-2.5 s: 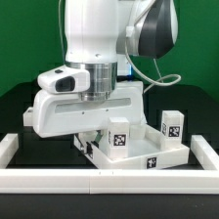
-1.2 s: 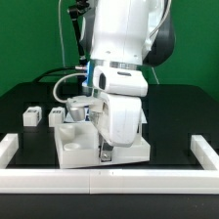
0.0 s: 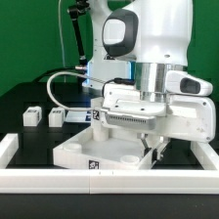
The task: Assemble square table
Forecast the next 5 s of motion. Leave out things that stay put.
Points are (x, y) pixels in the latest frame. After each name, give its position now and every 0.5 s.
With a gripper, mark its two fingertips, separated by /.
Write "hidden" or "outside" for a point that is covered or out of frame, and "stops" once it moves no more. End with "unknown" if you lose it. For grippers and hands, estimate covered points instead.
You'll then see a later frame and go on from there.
white square tabletop with two legs: (112, 149) (106, 151) (121, 153) (140, 152) (151, 152) (149, 153) (148, 153) (146, 153) stops
gripper: (154, 160)/(150, 159) (151, 159)/(148, 159) (165, 159)/(161, 159) (180, 157)/(177, 157) (192, 160)/(189, 159) (190, 160)/(177, 158) (189, 162)/(155, 156) (190, 160)/(155, 154) (151, 119)/(114, 107) (107, 122)/(73, 107) (80, 132)/(58, 117)

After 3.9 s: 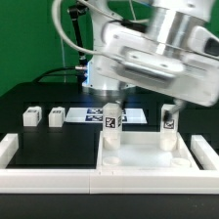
gripper: (167, 123)/(131, 113) (106, 121)/(71, 107) (92, 136)/(65, 121) (49, 124)/(45, 109) (39, 121)/(50, 111) (28, 114)/(52, 109) (37, 113)/(67, 113) (44, 115)/(74, 116) (39, 107)/(67, 108) (42, 113)/(70, 114) (50, 115)/(76, 116)

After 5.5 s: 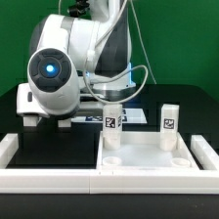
white table leg with markers: (65, 118) (66, 110) (67, 98) (68, 81) (108, 66) (112, 70) (167, 100) (180, 111) (181, 129) (182, 136) (187, 137)
gripper: (56, 116)/(72, 116) (59, 116)/(70, 116) (59, 87)/(72, 86) (58, 84)/(72, 83) (97, 70)/(114, 70) (104, 74)/(122, 73) (164, 101)/(183, 100) (170, 110)/(188, 109) (169, 134)/(187, 134) (174, 136)/(192, 136) (175, 139)/(193, 139)

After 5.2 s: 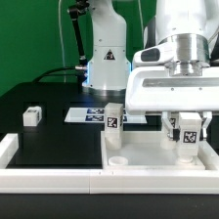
white square tabletop with two legs: (149, 152) (148, 152) (147, 152) (147, 152) (147, 152) (147, 152) (147, 152) (150, 152) (153, 152) (160, 153) (160, 153)
white table leg with markers: (189, 138) (188, 138) (186, 139) (185, 140) (185, 140) (185, 140) (185, 140) (187, 139) (190, 140) (199, 143) (199, 143)
gripper: (179, 140)/(197, 140) (178, 140)/(196, 140) (169, 140)/(204, 140) (166, 140)/(207, 141) (167, 137)/(207, 137) (167, 129)/(208, 128) (164, 129)/(205, 128) (173, 131)/(208, 131) (181, 132)/(199, 133) (191, 133)/(202, 138) (189, 132)/(208, 139)

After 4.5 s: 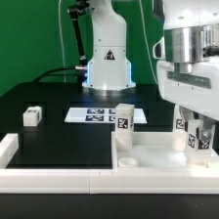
gripper: (191, 133)/(202, 138) (189, 132)/(208, 139) (182, 133)/outside (188, 133)/outside (190, 134)/(210, 136) (192, 133)/(201, 139) (189, 133)/(217, 142) (181, 135)/outside (185, 138)/outside (190, 137)/(208, 140) (192, 137)/(197, 143)

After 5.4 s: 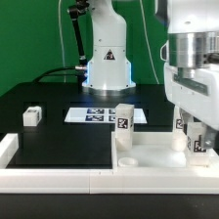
gripper: (192, 135)/(207, 145) (187, 136)/outside (184, 139)/outside (190, 140)/(208, 143) (192, 138)/(198, 144) (191, 137)/(203, 146) (185, 137)/outside (180, 141)/(216, 145) (189, 142)/(207, 145) (188, 140)/(200, 146) (192, 140)/(193, 146)

